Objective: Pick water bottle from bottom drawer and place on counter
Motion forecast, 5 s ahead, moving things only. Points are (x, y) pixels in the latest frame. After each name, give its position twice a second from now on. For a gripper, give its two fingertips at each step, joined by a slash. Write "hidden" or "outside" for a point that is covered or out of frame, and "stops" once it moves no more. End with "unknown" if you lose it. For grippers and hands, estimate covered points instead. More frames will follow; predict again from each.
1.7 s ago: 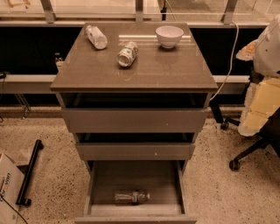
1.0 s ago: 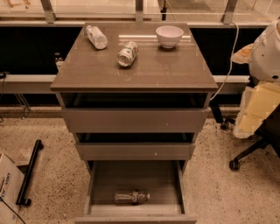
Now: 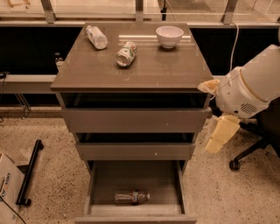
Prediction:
robot gripper: (198, 87)/(210, 151) (194, 91)/(203, 153) (187, 100)/(191, 161) (178, 111)/(179, 170) (171, 121)/(171, 176) (166, 129)/(164, 181) (163, 131)/(158, 182) (158, 137)/(153, 184) (154, 144)/(149, 188) (153, 150)/(147, 191) (153, 154)/(144, 193)

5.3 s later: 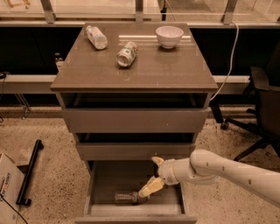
robot gripper: (152, 158)/(141, 195) (149, 164)/(137, 198) (148, 169)/(135, 201) (147, 173)/(135, 203) (147, 177)/(134, 203) (145, 176)/(132, 204) (141, 176)/(128, 204) (138, 177)/(125, 205) (133, 179)/(120, 206) (130, 183)/(120, 204) (128, 186)/(120, 201)

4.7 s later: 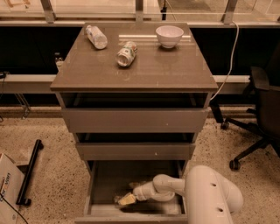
clear water bottle with red label: (131, 199) (131, 198) (131, 196) (130, 194) (134, 191) (141, 188) (150, 185) (157, 182) (164, 180) (170, 173) (177, 165)
robot gripper: (129, 185)/(119, 203) (127, 187)/(121, 200) (126, 187)/(121, 197) (125, 185)/(122, 195) (128, 182)/(126, 193) (135, 179)/(133, 191) (144, 177)/(142, 190) (151, 174)/(150, 189) (157, 172)/(157, 189) (163, 164)/(163, 181) (170, 155)/(170, 175)

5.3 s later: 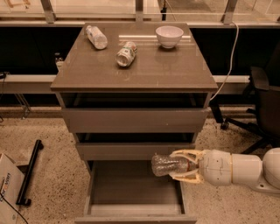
clear water bottle with red label: (177, 165) (171, 149) (162, 134) (153, 121) (148, 106) (144, 90) (140, 74) (137, 64) (136, 62) (134, 63) (133, 61)
robot gripper: (170, 155)/(170, 175) (164, 140)/(165, 158) (154, 125)/(157, 144) (144, 111)/(150, 130) (138, 96)/(144, 115) (134, 80)/(139, 101) (130, 65)/(134, 86) (128, 55)/(133, 75) (128, 52)/(131, 73) (126, 53)/(129, 73) (125, 51)/(128, 71)

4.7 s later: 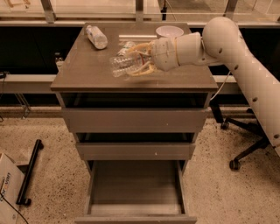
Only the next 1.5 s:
clear water bottle with red label: (133, 63) (133, 59) (134, 57) (135, 56)
robot gripper: (125, 53)/(128, 73) (124, 50)/(128, 70) (126, 49)/(130, 68) (128, 48)/(132, 67)

